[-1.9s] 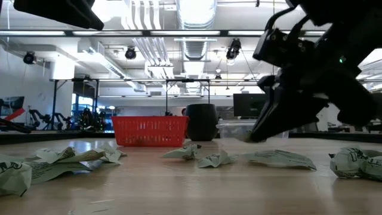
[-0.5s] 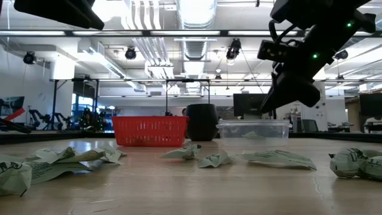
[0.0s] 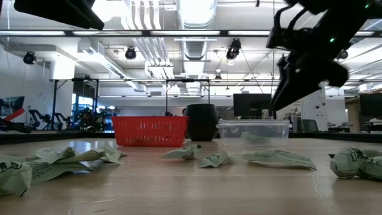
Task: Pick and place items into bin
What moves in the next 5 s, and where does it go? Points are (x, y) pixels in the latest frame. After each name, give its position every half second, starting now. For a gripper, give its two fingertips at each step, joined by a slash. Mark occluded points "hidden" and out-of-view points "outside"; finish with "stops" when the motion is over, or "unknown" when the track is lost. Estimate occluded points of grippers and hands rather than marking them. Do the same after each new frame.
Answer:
crumpled newspaper scrap: (365, 153) (365, 153) (365, 153) (365, 153) (364, 153) (356, 141) (331, 120) (295, 114) (258, 109) (251, 115) (252, 125)
robot's left gripper: (102, 26)/(92, 25) (102, 27)/(92, 26) (102, 27)/(91, 26) (102, 37)/(91, 37) (102, 36)/(92, 36) (102, 36)/(92, 36) (102, 36)/(92, 36) (102, 36)/(91, 37) (102, 38)/(91, 38) (101, 42)/(91, 43) (55, 73)/(29, 67)
robot's right gripper: (276, 109)/(273, 106) (336, 107)/(328, 108) (355, 135)/(341, 133) (365, 147)/(342, 143) (368, 158)/(351, 155) (350, 150)/(350, 150) (291, 86)/(291, 86) (248, 91)/(248, 91) (247, 104)/(247, 104) (250, 108)/(251, 105) (252, 93)/(252, 91)

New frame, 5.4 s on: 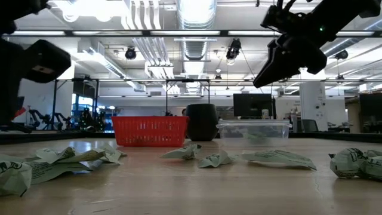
small crumpled paper scrap: hidden hidden hidden hidden hidden (73, 102) (107, 96) (144, 93) (148, 102) (145, 122) (143, 140)
robot's left gripper: outside outside outside outside outside (19, 128)/(19, 128) (120, 86)/(120, 86) (146, 96)/(146, 96) (148, 98)/(148, 98) (150, 96)/(148, 100) (147, 98)/(145, 102)
robot's right gripper: (256, 87)/(255, 85) (257, 92)/(256, 91) (257, 93)/(257, 91) (257, 93)/(257, 91) (257, 93)/(257, 91) (257, 93)/(257, 91) (257, 93)/(257, 91) (257, 93)/(257, 92) (257, 93)/(257, 92) (259, 94)/(258, 93) (247, 79)/(243, 80)

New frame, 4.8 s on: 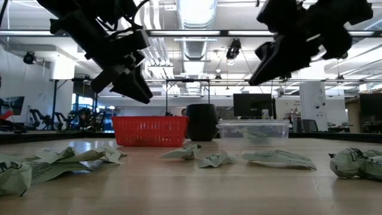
long newspaper scrap: (279, 159) (279, 159) (279, 159) (279, 159) (279, 159) (279, 159) (278, 158) (267, 139) (255, 94) (251, 101) (251, 106)
robot's left gripper: (149, 96)/(147, 101) (135, 91)/(133, 95) (122, 74)/(119, 76) stops
robot's right gripper: (253, 84)/(251, 84) (236, 89)/(232, 89) (266, 91)/(254, 96) (275, 115)/(265, 118) (266, 139)/(255, 137) (279, 168)/(265, 160) (275, 165)/(269, 162) (262, 138)/(260, 137) (249, 85)/(249, 84) (247, 97)/(247, 96) (252, 108)/(253, 107)

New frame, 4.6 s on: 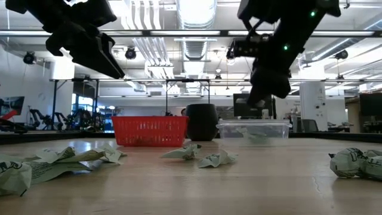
long newspaper scrap: (251, 103) (252, 106) (252, 115) (251, 126) (251, 136) stops
folded newspaper scrap: (110, 152) (110, 152) (110, 152) (110, 152) (110, 152) (109, 152) (108, 153) (102, 152) (88, 150) (84, 149) (83, 149)
robot's left gripper: (123, 75)/(119, 76) (123, 75)/(119, 76) (122, 75)/(119, 76) (115, 80)/(109, 79) (104, 116)/(88, 117) (111, 138)/(93, 141) (131, 125)/(114, 127) (120, 154)/(101, 158) (109, 138)/(98, 141) (86, 136)/(70, 139) (89, 148)/(73, 153)
robot's right gripper: (250, 104)/(250, 103) (252, 109)/(253, 107) (252, 109)/(252, 104) (261, 78)/(259, 75) (269, 65)/(266, 63) (269, 66)/(266, 64) (269, 66)/(267, 65) stops

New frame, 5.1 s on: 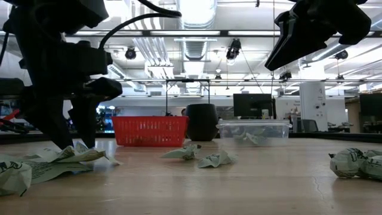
folded newspaper scrap: (83, 149) (87, 149) (88, 148) (124, 113) (153, 89) (153, 112) (154, 135) (154, 139) stops
robot's left gripper: (88, 151)/(72, 157) (98, 149)/(81, 155) (89, 152)/(86, 153) (124, 117)/(124, 117) (146, 91)/(146, 91) (147, 98)/(146, 100) (152, 89)/(150, 94) (150, 87)/(148, 91) stops
robot's right gripper: (269, 69)/(268, 68) (270, 69)/(268, 68) (270, 70)/(268, 69) (270, 70)/(268, 69) (270, 70)/(269, 69) (270, 71)/(269, 70) (264, 67)/(262, 67) (292, 80)/(288, 81) (370, 92)/(363, 95) outside outside

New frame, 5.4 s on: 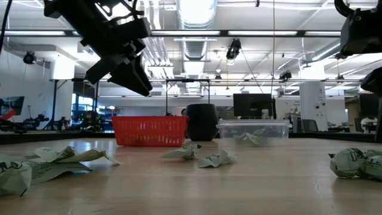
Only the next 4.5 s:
torn newspaper scrap: (378, 156) (378, 156) (376, 155) (358, 147) (310, 122) (261, 97) (259, 111) (257, 124) (255, 133) (255, 133)
robot's left gripper: (149, 89)/(147, 93) (149, 89)/(147, 93) (149, 89)/(146, 93) (149, 89)/(146, 93) (149, 89)/(146, 93) (149, 89)/(146, 93) (149, 89)/(146, 93) (150, 88)/(148, 92) (155, 79)/(149, 78) (164, 73)/(153, 73)
robot's right gripper: outside outside outside (360, 147)/(358, 146) (277, 90)/(277, 89) (260, 96)/(260, 95) (251, 103)/(251, 102) (249, 106)/(250, 104) (255, 105)/(254, 101) (259, 92)/(257, 90)

